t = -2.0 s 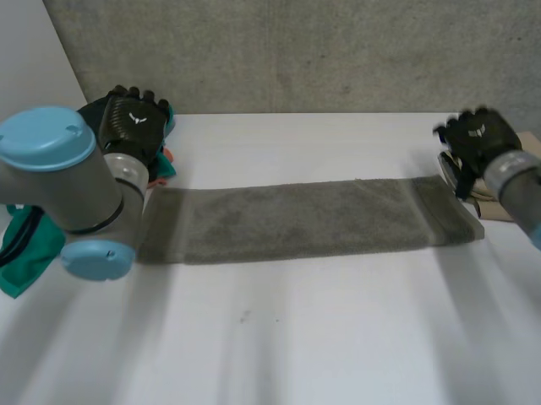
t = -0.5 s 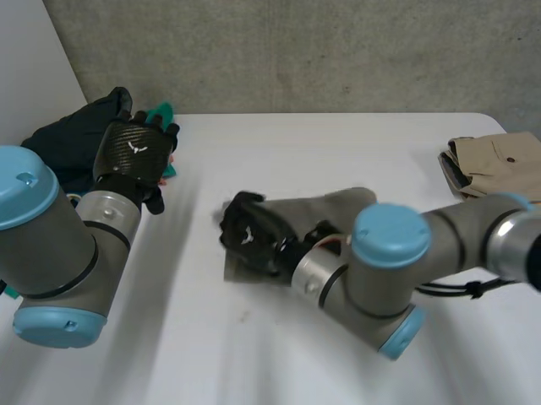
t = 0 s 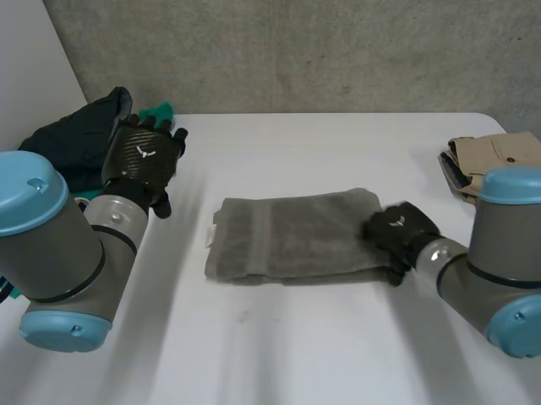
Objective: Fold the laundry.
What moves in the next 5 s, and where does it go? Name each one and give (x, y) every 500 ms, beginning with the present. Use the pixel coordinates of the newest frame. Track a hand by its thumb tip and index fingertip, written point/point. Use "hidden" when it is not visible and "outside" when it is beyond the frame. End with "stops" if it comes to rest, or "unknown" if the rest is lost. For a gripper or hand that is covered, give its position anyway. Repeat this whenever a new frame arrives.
gray towel: (298, 238) (296, 241) (294, 243) (292, 243) (287, 243) (284, 241) (299, 205) (407, 84) (510, 154) stops
left robot hand: (164, 213)/(183, 132) (218, 198)/(237, 112) (260, 204)/(277, 119) (259, 255)/(280, 183) (289, 188)/(335, 97) (305, 216)/(363, 130) (300, 205)/(358, 119) (287, 173)/(343, 78) (288, 190)/(345, 98) (215, 176)/(251, 103) (143, 163)/(157, 108)
right robot hand: (394, 281)/(365, 231) (362, 248)/(339, 180) (334, 230)/(316, 152) (327, 272)/(304, 207) (323, 293)/(288, 220) (311, 291)/(280, 223) (323, 226)/(301, 180) (427, 94)/(414, 52) (539, 175)/(533, 135) (488, 199)/(470, 148) (436, 223)/(407, 161)

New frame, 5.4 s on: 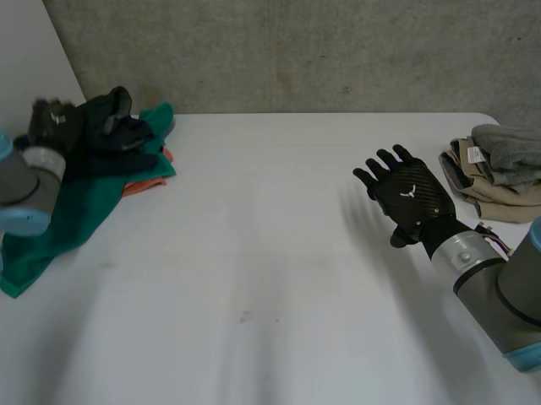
dark navy shorts: (91, 140) (232, 146) (300, 240) (300, 227) (310, 208) (313, 241) (314, 240) (313, 236) (314, 238) (316, 241) (303, 172)
left robot hand: (85, 152)/(81, 111) (236, 110)/(253, 58) (246, 198)/(283, 140) (195, 226)/(208, 185) (192, 169)/(209, 112) (208, 245)/(227, 180) (215, 300)/(236, 241) (208, 226)/(230, 160) (223, 243)/(245, 178) (247, 287)/(267, 239) outside
right robot hand: (395, 242)/(356, 171) (426, 225)/(394, 148) (432, 249)/(405, 177) (381, 262)/(353, 217) (420, 160)/(395, 113) (431, 208)/(392, 155) (436, 236)/(399, 186) (439, 200)/(410, 160) (451, 200)/(422, 158) (452, 221)/(424, 179) outside

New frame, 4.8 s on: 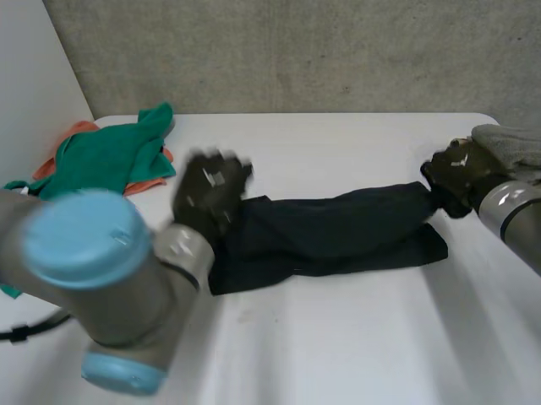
dark navy shorts: (320, 236) (293, 129) (318, 211) (313, 236) (313, 233) (312, 228) (316, 228) (344, 264) (339, 214) (344, 224) (351, 225)
left robot hand: (233, 221)/(249, 173) outside (172, 69)/(175, 25) (206, 109)/(207, 30) (217, 271)/(236, 206) (229, 311)/(251, 263) (231, 275)/(254, 229) (222, 311)/(252, 254) (245, 167)/(260, 121) (254, 184)/(279, 111) (247, 198)/(272, 124)
right robot hand: (452, 211)/(425, 170) outside (456, 100)/(434, 54) (406, 143)/(391, 70) (437, 245)/(406, 187) (442, 272)/(408, 227) (450, 264)/(417, 226) (494, 278)/(452, 237) (431, 184)/(413, 150) (462, 228)/(439, 186) (449, 239)/(428, 206)

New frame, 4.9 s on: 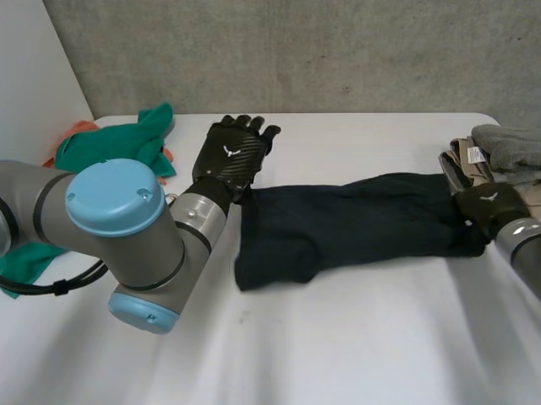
dark navy shorts: (355, 224) (328, 229) (320, 236) (321, 242) (316, 244) (312, 225) (388, 107) (465, 103) (503, 146) (503, 156) (503, 160)
left robot hand: (249, 200)/(276, 129) (234, 187)/(252, 99) (271, 189)/(295, 109) (271, 251)/(289, 185) (302, 235)/(341, 158) (326, 207)/(383, 118) (313, 163)/(370, 64) (314, 164)/(371, 62) (292, 176)/(343, 80) (150, 145)/(170, 58) (77, 190)/(88, 146)
right robot hand: (478, 236)/(456, 201) (299, 252)/(282, 230) (348, 220)/(329, 155) (373, 245)/(354, 181) (358, 274)/(331, 209) (349, 257)/(320, 200) (439, 122)/(418, 76) outside outside (384, 197)/(350, 118) (391, 261)/(349, 189)

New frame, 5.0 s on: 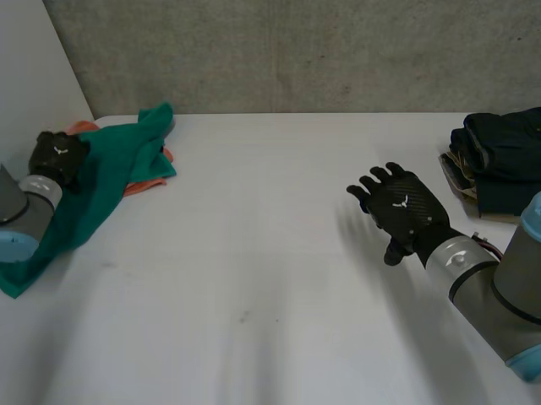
green towel: (83, 191) (83, 191) (83, 191) (118, 132) (207, 158) (306, 262) (302, 282) (301, 280) (300, 277) (296, 270) (300, 268)
left robot hand: (77, 190)/(88, 146) (105, 68)/(95, 0) (104, 186)/(110, 130) (112, 89)/(120, 53) (165, 81)/(175, 48) (231, 187)/(244, 129) (223, 249)/(242, 177) (226, 290)/(244, 226) (224, 321)/(241, 261) (215, 311)/(238, 239) (239, 364)/(267, 300)
right robot hand: (391, 261)/(349, 189) (401, 264)/(362, 192) (406, 267)/(369, 197) (409, 266)/(373, 195) (420, 253)/(390, 178) (425, 261)/(397, 179) (405, 312)/(371, 231) (390, 336)/(357, 262) (382, 348)/(346, 281) (412, 294)/(383, 243) (416, 295)/(386, 245)

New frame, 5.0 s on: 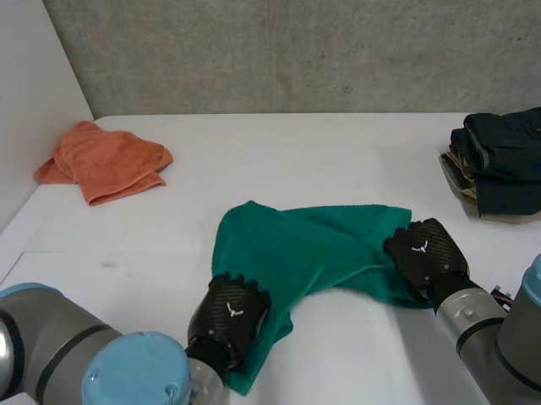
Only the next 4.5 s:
green towel: (300, 268) (300, 267) (300, 267) (304, 228) (300, 199) (297, 170) (292, 202) (292, 211) (275, 195) (289, 185)
left robot hand: (239, 364)/(267, 300) (216, 305)/(236, 251) (227, 324)/(254, 260) (128, 190)/(144, 135) (143, 187)/(156, 139) (158, 184)/(168, 143) (152, 239)/(171, 193) (159, 270)/(178, 221) (123, 220)/(139, 177) (125, 160)/(141, 118)
right robot hand: (416, 295)/(386, 245) (418, 294)/(389, 243) (422, 297)/(391, 247) (511, 192)/(479, 156) (483, 185)/(456, 145) (454, 177)/(433, 134) (442, 219)/(418, 175) (442, 237)/(417, 192) (479, 191)/(455, 155) (485, 139)/(464, 102)

